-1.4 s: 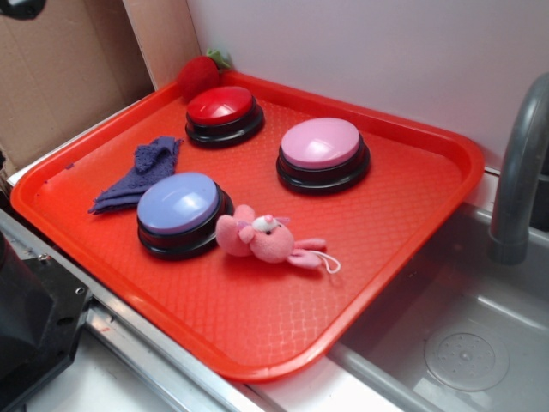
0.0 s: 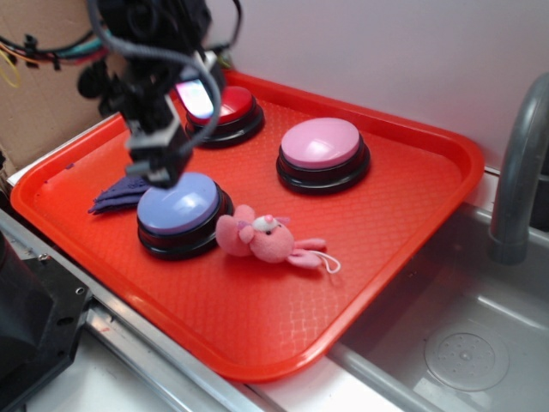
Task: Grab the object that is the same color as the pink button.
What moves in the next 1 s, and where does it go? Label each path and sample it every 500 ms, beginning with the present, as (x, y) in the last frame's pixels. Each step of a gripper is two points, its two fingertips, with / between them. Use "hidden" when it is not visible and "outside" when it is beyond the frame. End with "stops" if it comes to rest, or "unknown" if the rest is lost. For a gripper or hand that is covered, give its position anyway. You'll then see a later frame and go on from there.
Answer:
robot's right gripper: (209, 99)/(184, 153) (269, 181)/(235, 233) (288, 218)/(253, 270)

